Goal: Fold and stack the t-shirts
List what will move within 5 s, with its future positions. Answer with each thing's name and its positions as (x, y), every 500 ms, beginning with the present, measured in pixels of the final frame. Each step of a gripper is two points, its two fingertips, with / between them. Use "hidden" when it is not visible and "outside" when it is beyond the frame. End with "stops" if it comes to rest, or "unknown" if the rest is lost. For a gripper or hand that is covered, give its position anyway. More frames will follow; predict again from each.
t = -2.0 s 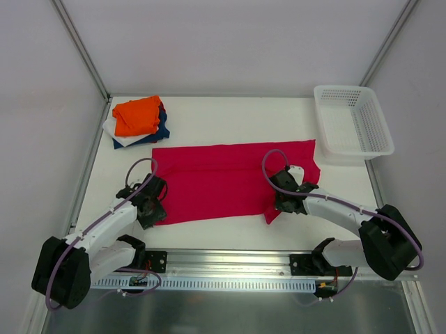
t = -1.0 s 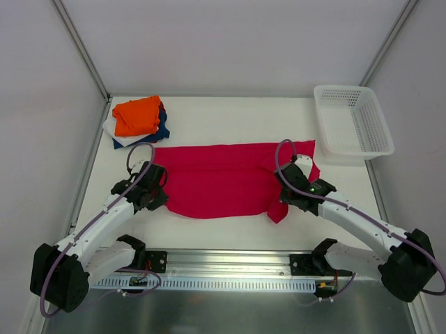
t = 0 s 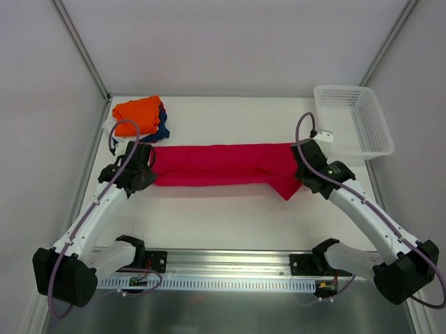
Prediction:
robot's left gripper: (149, 180)/(150, 179) (152, 161)/(153, 161) (151, 156)/(152, 156) (156, 146)/(156, 146) (157, 145)/(158, 145) (156, 147)/(157, 147) (148, 151)/(167, 141) stops
robot's right gripper: (307, 171)/(307, 171) (308, 154)/(308, 154) (303, 141)/(303, 141) (300, 134)/(300, 134) (299, 131)/(299, 131) (297, 134)/(297, 134) (296, 134)/(296, 134) (296, 141)/(296, 141) (292, 151)/(292, 151) (285, 157)/(292, 158) (282, 153)/(295, 155)

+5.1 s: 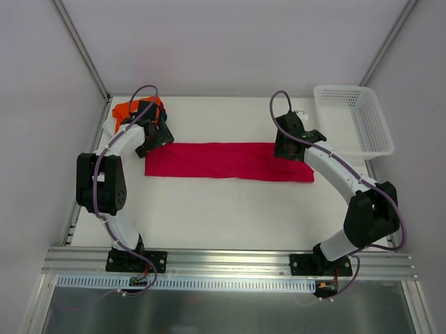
crimson t-shirt: (230, 161) (230, 161) (230, 161) (230, 161) (230, 161) (230, 162) (234, 162) (238, 162) (243, 166) (243, 169) (243, 172)
robot's left gripper: (148, 154)/(169, 144) (159, 161)/(180, 153) (162, 162)/(183, 155) (163, 162)/(184, 156) (169, 171)/(191, 166) (178, 183)/(201, 179) (186, 188)/(208, 186) (195, 196)/(219, 195) (208, 206)/(231, 207) (220, 215)/(244, 213) (222, 219)/(244, 209)
robot's right gripper: (281, 154)/(293, 156) (268, 168)/(280, 169) (263, 168)/(275, 169) (260, 172)/(273, 173) (259, 168)/(273, 169) (258, 156)/(272, 157) (250, 145)/(266, 144) (254, 142)/(269, 141) (251, 138)/(266, 139) (247, 135)/(262, 136) (246, 133)/(260, 135)

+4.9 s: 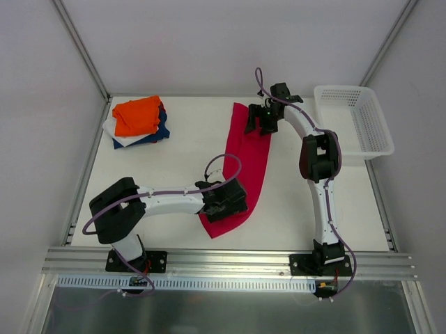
robot's left gripper: (221, 218)/(244, 210) (234, 228)/(254, 215) (256, 176)/(281, 171) (231, 147)/(255, 147) (225, 130)/(245, 130) (234, 115)/(248, 116) (233, 122)/(243, 120) (239, 123)/(246, 121) (243, 125)/(250, 123) (247, 129)/(247, 128) (239, 130)/(240, 130)
robot's right gripper: (246, 134)/(260, 135) (245, 133)/(260, 134) (248, 133)/(263, 133) (270, 99)/(291, 98) (289, 115)/(314, 113) (279, 135)/(303, 132) (281, 138)/(305, 135) (278, 142)/(302, 139) (277, 143)/(301, 140) (280, 143)/(304, 140) (276, 146)/(299, 143)

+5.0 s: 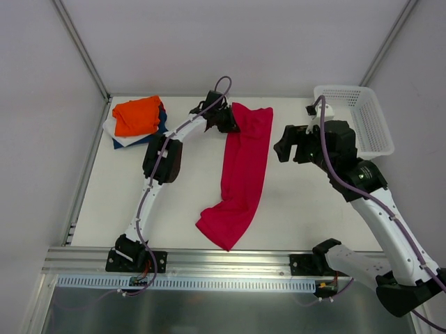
crimson t-shirt: (242, 178) (242, 178) (242, 178) (242, 178) (242, 178) (234, 174) (226, 170) stops
robot's left gripper: (239, 130)/(240, 130) (226, 122)/(229, 121) (232, 125)/(237, 123) (244, 131)/(248, 129) (246, 133)/(246, 133) (230, 128)/(230, 128) (213, 122)/(228, 115) (207, 139)/(224, 131) (198, 164)/(217, 157) (191, 193)/(211, 187) (197, 180)/(218, 175)
robot's right gripper: (276, 146)/(299, 143) (272, 149)/(294, 146) (270, 148)/(292, 146) (267, 149)/(289, 146) (267, 150)/(288, 147) (266, 151)/(288, 148) (264, 153)/(285, 151) (253, 181)/(273, 178) (255, 212)/(275, 209) (240, 228)/(260, 222) (230, 223)/(250, 216)

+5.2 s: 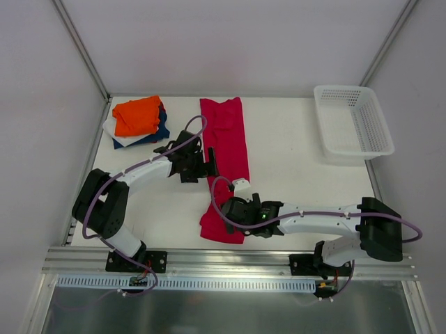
robot's left gripper: (198, 180)/(219, 175) (197, 181)/(218, 176) (197, 181)/(218, 177) (198, 182)/(219, 178) (193, 192)/(215, 187) (195, 211)/(215, 206) (204, 221)/(220, 214) (213, 238)/(228, 230) (209, 242)/(221, 235) (214, 240)/(223, 235) (218, 240)/(219, 240)
robot's right gripper: (229, 223)/(249, 216) (234, 233)/(243, 229) (244, 234)/(244, 234) (251, 237)/(256, 236) (252, 227)/(266, 224) (262, 222)/(276, 222) (252, 225)/(263, 227) (250, 225)/(261, 226) (249, 224)/(258, 226) (249, 224)/(256, 226) (253, 226)/(253, 226)

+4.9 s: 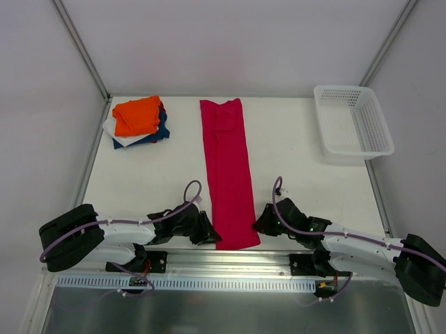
crimson t-shirt: (229, 175) (229, 175) (229, 173) (230, 173) (230, 174) (231, 174) (231, 168) (231, 165) stops
robot's left gripper: (217, 240)/(220, 239) (218, 239)/(218, 239) (219, 230)/(219, 230) (226, 232)/(227, 232) (230, 236)/(231, 236) (219, 217)/(219, 217) (216, 203)/(216, 203) (217, 187)/(217, 187) (215, 183)/(215, 183) (213, 180)/(214, 180) (215, 176)/(215, 176)
robot's right gripper: (252, 226)/(254, 226) (254, 226)/(254, 226) (254, 221)/(254, 221) (252, 222)/(252, 222) (252, 222)/(252, 222) (261, 208)/(261, 208) (262, 199)/(262, 199) (261, 185)/(261, 185) (255, 181)/(255, 181) (251, 172)/(251, 172) (250, 170)/(250, 170)

